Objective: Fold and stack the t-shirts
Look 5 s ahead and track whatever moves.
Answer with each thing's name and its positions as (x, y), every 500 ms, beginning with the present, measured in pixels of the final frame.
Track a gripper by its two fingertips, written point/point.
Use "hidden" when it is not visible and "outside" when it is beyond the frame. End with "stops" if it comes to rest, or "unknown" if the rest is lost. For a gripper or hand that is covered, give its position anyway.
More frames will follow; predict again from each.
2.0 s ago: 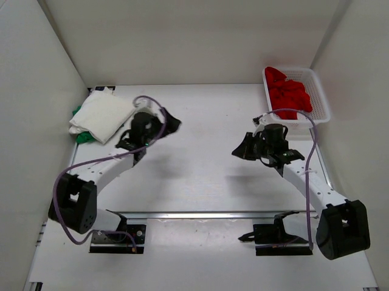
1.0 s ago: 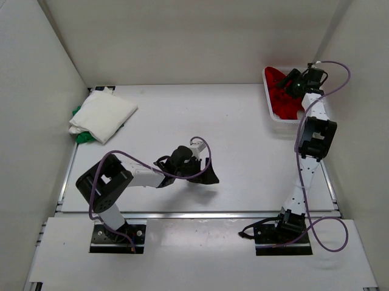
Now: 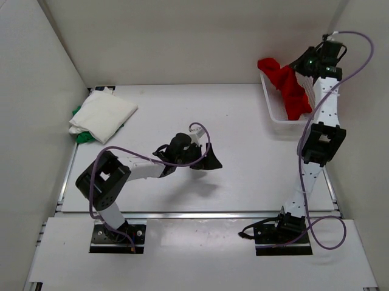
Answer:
red t-shirt: (291, 89) (236, 89) (215, 165) (205, 186) (205, 186) (205, 186) (205, 186) (208, 182) (222, 167) (226, 162) (208, 150)
robot's left gripper: (209, 165)/(222, 166) (173, 144)/(182, 137) (139, 130)/(146, 119) (179, 154)/(195, 154) (194, 177)/(201, 179) (153, 155)/(160, 152) (145, 124)/(148, 119) (144, 120)/(148, 116) (171, 153)/(178, 150) (188, 178)/(197, 178) (201, 170)/(201, 170)
robot's right gripper: (290, 64)/(290, 64) (247, 37)/(247, 37) (236, 101)/(236, 101) (228, 127)/(231, 127) (245, 170)/(249, 171) (195, 176)/(203, 172) (165, 195)/(170, 184) (173, 177)/(173, 177) (223, 119)/(223, 119) (221, 116)/(221, 116) (222, 114)/(222, 114)

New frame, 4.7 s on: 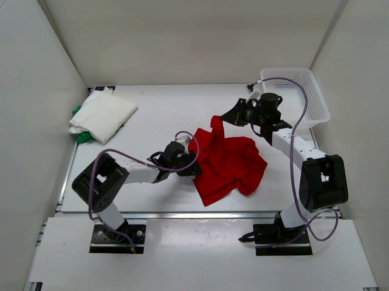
red t-shirt: (226, 162) (194, 141) (176, 128) (181, 126) (185, 131) (188, 135) (188, 135) (188, 135) (188, 135) (189, 135) (195, 137)
robot's left gripper: (195, 172)/(203, 171) (191, 150)/(191, 150) (142, 75)/(142, 75) (140, 68)/(140, 68) (189, 89)/(195, 88) (156, 115)/(169, 110) (138, 150)/(147, 138) (141, 144)/(148, 134) (140, 147)/(148, 136) (149, 144)/(152, 140) (172, 135)/(173, 134)
robot's right gripper: (221, 117)/(221, 117) (224, 112)/(224, 112) (228, 95)/(228, 95) (253, 88)/(253, 88) (228, 121)/(228, 121) (221, 170)/(226, 171) (217, 169)/(221, 170) (218, 161)/(223, 162) (216, 155)/(219, 157) (217, 153)/(219, 154) (230, 149)/(230, 149)

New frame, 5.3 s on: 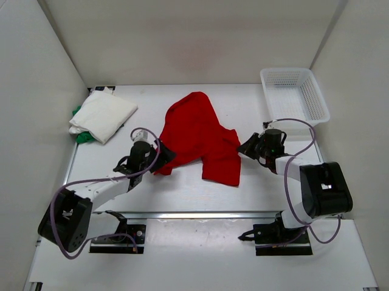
robot's left gripper: (164, 161)/(176, 153) (149, 172)/(157, 164) (154, 175)/(156, 168) (152, 173)/(152, 170) (153, 179)/(154, 174) (158, 175)/(158, 175) (150, 171)/(150, 171) (155, 171)/(156, 170) (143, 161)/(143, 161) (153, 173)/(154, 170) (159, 169)/(160, 166)
robot's right gripper: (237, 148)/(237, 148) (243, 151)/(243, 151) (241, 151)/(241, 151) (239, 150)/(239, 150) (238, 149)/(238, 149) (239, 151)/(239, 151) (239, 152)/(239, 152) (239, 151)/(239, 151) (241, 155)/(241, 155) stops

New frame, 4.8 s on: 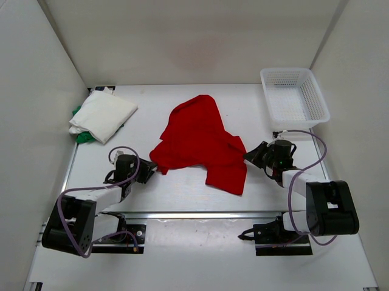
red t-shirt: (202, 144) (202, 144) (201, 145) (199, 146) (198, 146) (199, 146) (199, 147) (199, 147) (199, 147) (201, 142) (197, 111)
robot's left gripper: (153, 172)/(157, 164) (161, 167)/(161, 167) (146, 144)/(146, 144) (127, 157)/(130, 152) (130, 166)/(133, 161) (136, 160)/(136, 160) (135, 148)/(135, 148) (137, 147)/(137, 147) (138, 146)/(138, 146) (144, 138)/(144, 138) (97, 51)/(97, 51)
robot's right gripper: (244, 155)/(244, 155) (242, 155)/(242, 155) (242, 159)/(242, 159) (244, 164)/(245, 164) (243, 165)/(245, 165) (243, 166)/(247, 168) (238, 189)/(241, 190) (235, 196)/(238, 197) (232, 199)/(234, 200) (241, 189)/(241, 189) (283, 56)/(283, 56)

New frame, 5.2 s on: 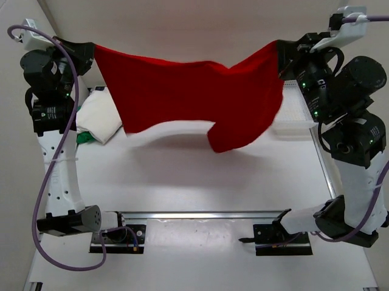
red t-shirt: (194, 94) (203, 125) (198, 109) (194, 90) (194, 136) (195, 136) (196, 131) stops
robot's left gripper: (91, 43)/(91, 43) (130, 85)/(130, 85) (113, 37)/(113, 37) (119, 110)/(119, 110) (125, 162)/(125, 162) (126, 150)/(126, 150) (130, 141)/(130, 141) (129, 135)/(129, 135) (127, 133)/(131, 128) (129, 152)/(132, 149) (131, 159)/(134, 154)
robot's right gripper: (278, 40)/(278, 40) (274, 55)/(274, 55) (291, 22)/(291, 22) (270, 114)/(270, 114) (256, 172)/(256, 172) (259, 153)/(259, 153) (255, 136)/(255, 136) (254, 132)/(254, 132) (254, 130)/(254, 130) (255, 140)/(255, 140) (256, 161)/(260, 164)

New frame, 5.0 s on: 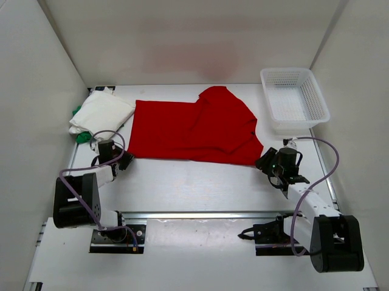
red t-shirt: (196, 129) (196, 129) (196, 131) (197, 139) (197, 141) (197, 141) (197, 141) (197, 141) (197, 141) (196, 141) (194, 140)
robot's left gripper: (131, 159)/(134, 154) (134, 154)/(134, 154) (133, 153)/(133, 153) (130, 168)/(130, 168) (120, 160)/(134, 147) (171, 159)/(171, 158) (177, 159)/(178, 159) (175, 160)/(176, 160) (177, 159)/(178, 159) stops
robot's right gripper: (256, 161)/(260, 164) (256, 162)/(258, 163) (260, 162)/(260, 162) (265, 171)/(265, 171) (261, 165)/(266, 168) (243, 160)/(243, 160) (239, 164)/(239, 164) (230, 136)/(230, 136) (231, 148)/(234, 149) (223, 148)/(227, 149) (222, 145)/(222, 145)

